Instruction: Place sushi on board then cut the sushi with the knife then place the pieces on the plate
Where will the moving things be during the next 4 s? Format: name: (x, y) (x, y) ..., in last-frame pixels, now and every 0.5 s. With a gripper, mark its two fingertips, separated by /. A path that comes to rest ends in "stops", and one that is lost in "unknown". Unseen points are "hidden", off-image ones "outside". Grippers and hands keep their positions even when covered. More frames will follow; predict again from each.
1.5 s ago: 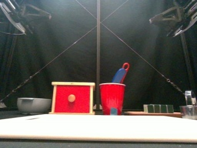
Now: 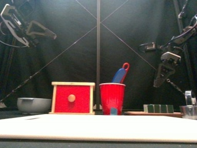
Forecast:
green toy sushi roll: (159, 109) (159, 109) (159, 109) (158, 109) (158, 105) (157, 94) (156, 85) (155, 79) (142, 82)
robot's left gripper: (50, 37)/(50, 37) (50, 39)/(50, 39) (49, 39)/(49, 39) (49, 40)/(49, 39) (49, 39)/(49, 39) (49, 39)/(49, 39) (49, 40)/(49, 40) (48, 41)/(48, 41) (47, 43)/(47, 43)
robot's right gripper: (154, 89)/(152, 89) (154, 99)/(151, 99) (154, 107)/(150, 107) (154, 114)/(150, 113) (152, 110)/(149, 110) (149, 91)/(149, 95) (145, 81)/(150, 89) (143, 76)/(152, 87) (125, 77)/(138, 89)

